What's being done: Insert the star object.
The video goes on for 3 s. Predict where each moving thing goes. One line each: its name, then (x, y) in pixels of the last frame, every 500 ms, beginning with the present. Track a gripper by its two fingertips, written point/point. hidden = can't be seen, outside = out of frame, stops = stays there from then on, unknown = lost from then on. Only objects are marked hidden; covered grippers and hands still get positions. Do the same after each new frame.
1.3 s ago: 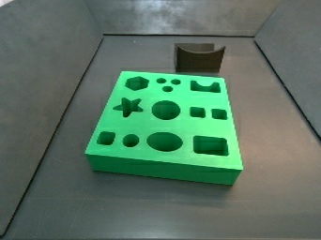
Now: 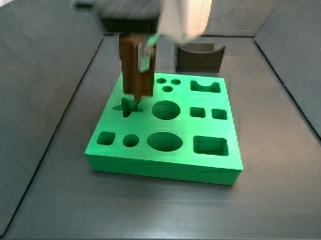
brown star peg: (137, 66) (124, 75) (120, 81) (129, 83) (133, 86) (135, 91) (135, 94)
green shape-sorting board: (165, 127) (165, 127) (168, 128) (172, 130) (172, 130) stops
robot gripper: (144, 71)/(127, 58) (127, 81)/(115, 65) (121, 88)/(113, 69) (131, 88)/(121, 69) (136, 91)/(126, 73) (139, 98)/(127, 81) (140, 103)/(128, 85)

